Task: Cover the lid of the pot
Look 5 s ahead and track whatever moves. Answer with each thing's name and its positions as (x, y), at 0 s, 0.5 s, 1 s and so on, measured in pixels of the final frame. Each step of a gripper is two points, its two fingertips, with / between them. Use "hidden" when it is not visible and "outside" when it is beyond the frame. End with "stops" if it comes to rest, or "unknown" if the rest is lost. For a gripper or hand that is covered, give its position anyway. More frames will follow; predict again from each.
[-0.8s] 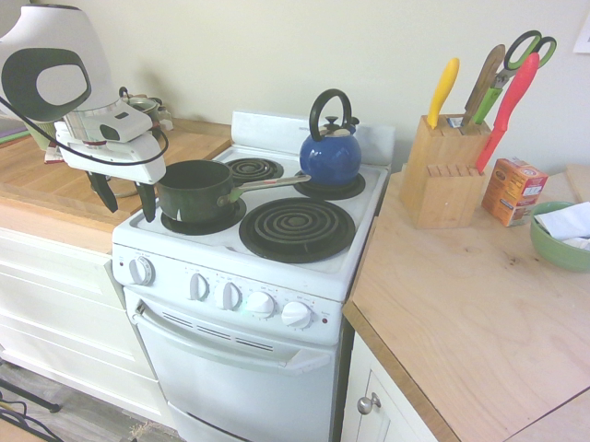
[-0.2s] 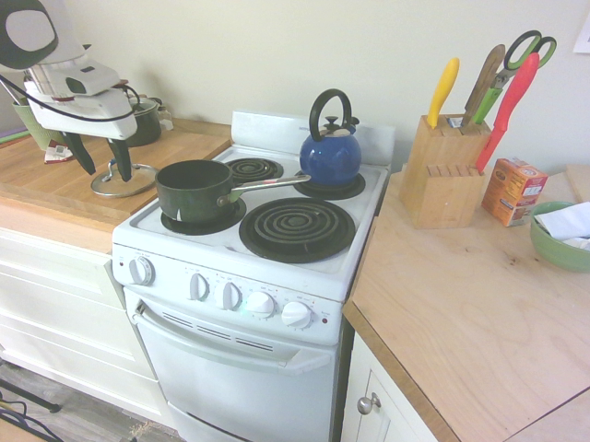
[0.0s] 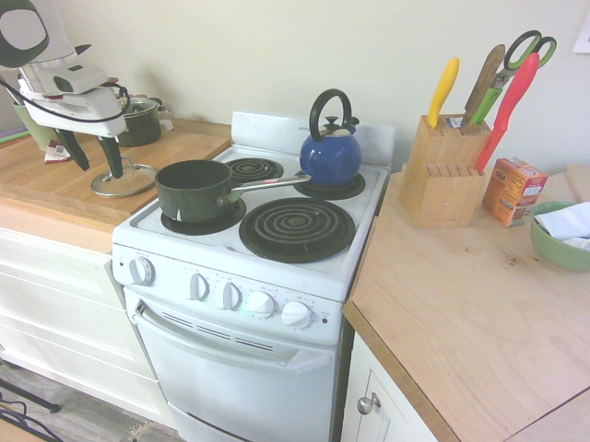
glass pot lid: (124, 180) (124, 180) (124, 180) (124, 180) (124, 180) (124, 180) (124, 180) (124, 180) (124, 180) (125, 149) (140, 116)
gripper: (110, 175)/(83, 169) (98, 162)/(79, 153) (127, 162)/(114, 151) (131, 163)/(120, 154) (124, 170)/(114, 162) (121, 173)/(111, 164) (122, 174)/(115, 167) (125, 171)/(122, 169) (123, 170)/(123, 170) (122, 141)/(122, 141) (142, 96)/(142, 96)

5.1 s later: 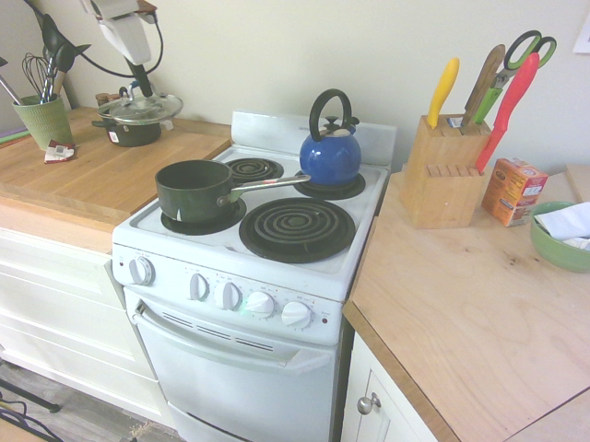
glass pot lid: (146, 108) (181, 115) (181, 143) (186, 155) (189, 162) (192, 165) (194, 168) (195, 168) (196, 168) (193, 171) (191, 173)
gripper: (155, 93)/(155, 93) (186, 102)/(186, 102) (181, 137)/(181, 137) (186, 142)/(186, 142) (194, 148)/(194, 148) (193, 151)/(193, 151) (198, 154)/(198, 154) (201, 152)/(201, 152) (197, 154)/(197, 154) (190, 157)/(190, 157) (191, 162)/(191, 162)

